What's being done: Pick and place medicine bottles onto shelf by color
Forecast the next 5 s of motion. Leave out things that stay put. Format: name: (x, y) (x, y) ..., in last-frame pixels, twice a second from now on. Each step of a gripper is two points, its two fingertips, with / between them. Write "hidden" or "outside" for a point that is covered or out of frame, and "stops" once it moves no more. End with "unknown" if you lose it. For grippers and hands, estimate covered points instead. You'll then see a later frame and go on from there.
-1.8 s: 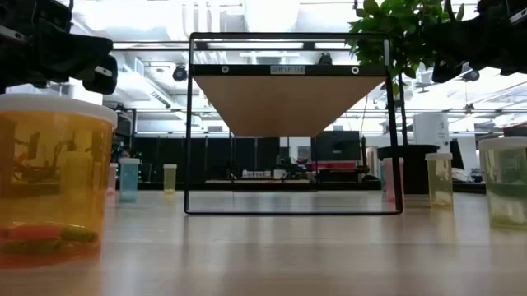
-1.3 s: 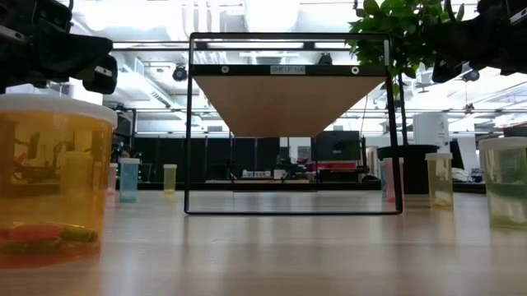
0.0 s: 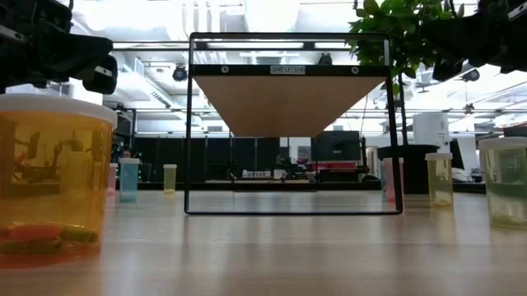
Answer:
robot's left gripper: (109, 54)/(109, 54) (109, 54)/(109, 54) outside outside outside outside outside outside stops
robot's right gripper: (414, 41)/(413, 42) (401, 11)/(400, 13) (354, 35)/(354, 36) (370, 12)/(370, 14) (495, 41)/(495, 42) (470, 68)/(469, 70) (448, 61)/(447, 63) (445, 102)/(434, 107) (458, 146)/(436, 146) (455, 165)/(438, 165) (450, 166)/(442, 166)

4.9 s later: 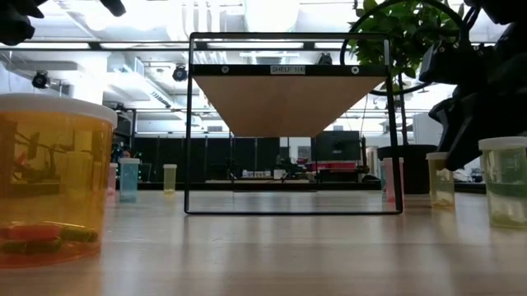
yellow pill bottle with white cap: (441, 180) (441, 173) (436, 131) hidden hidden hidden hidden hidden hidden hidden hidden
robot's right gripper: (451, 166)/(441, 166) (449, 166)/(442, 166) (440, 110)/(435, 114) outside (261, 25)/(267, 30) (257, 91)/(262, 93) (251, 102)/(257, 103) (251, 107)/(261, 108) (252, 72)/(264, 75) outside outside

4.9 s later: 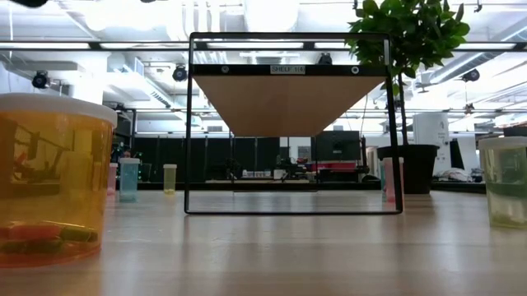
blue pill bottle with white cap: (128, 180) (128, 180) (128, 180) (128, 180) (128, 180) (128, 180) (128, 180) (130, 180) (138, 160) (150, 52) (212, 36)
robot's left gripper: outside outside (183, 3)/(183, 3) (179, 26)/(178, 26) (138, 112)/(131, 104) (138, 147)/(130, 148) (132, 164)/(124, 167) (135, 160)/(131, 161) (144, 137)/(140, 136) (156, 40)/(153, 29) (220, 26)/(220, 17)

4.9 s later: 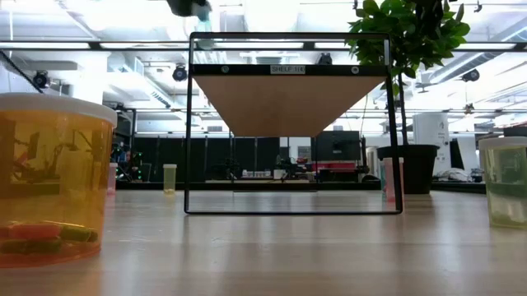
blue pill bottle with white cap: (204, 27) (245, 69) hidden hidden hidden hidden hidden hidden hidden hidden hidden
pink pill bottle with white cap: (394, 180) (394, 180) (394, 180) (394, 180) (394, 180) (394, 180) (394, 180) (394, 180) (394, 180) (395, 178) (385, 127)
robot's left gripper: (206, 18)/(205, 8) (242, 60)/(241, 54) (242, 66)/(241, 61) (242, 73)/(242, 68) (241, 60)/(241, 52) (230, 6)/outside outside stops
robot's right gripper: outside outside outside outside outside (413, 70)/(413, 70) (428, 128)/(428, 128) (398, 148)/(398, 149) (390, 169)/(392, 166) (389, 167)/(391, 166) (394, 129)/(395, 133)

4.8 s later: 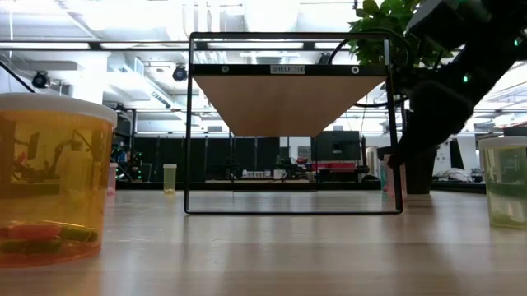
pink pill bottle with white cap: (396, 176) (367, 54) (314, 20) (273, 35) hidden hidden hidden hidden hidden hidden hidden
robot's left gripper: outside outside outside outside outside outside outside outside (184, 38)/(187, 30) (118, 132)/(128, 133) (118, 149)/(128, 151)
robot's right gripper: (391, 163)/(392, 163) (381, 40)/(382, 49) outside/(296, 5) (261, 59)/(268, 62) (258, 90)/(266, 92) (256, 99)/(263, 101) (252, 87)/(266, 91) (260, 22)/(270, 32) outside outside outside

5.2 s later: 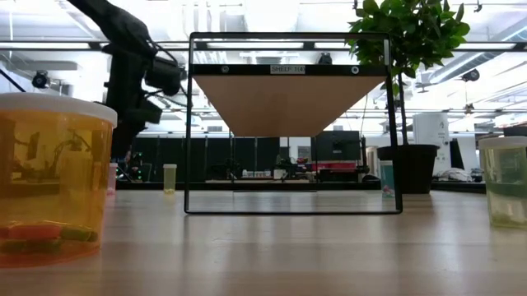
pink pill bottle with white cap: (110, 179) (110, 179) (110, 179) (122, 128) (134, 76) (167, 41) (214, 16) (231, 38) (235, 52) stops
robot's left gripper: (110, 154)/(121, 156) (109, 163)/(120, 165) (107, 167)/(113, 168) (106, 160)/(112, 161) (130, 85)/(134, 81) outside outside (228, 45)/(228, 38) (228, 48)/(226, 42) stops

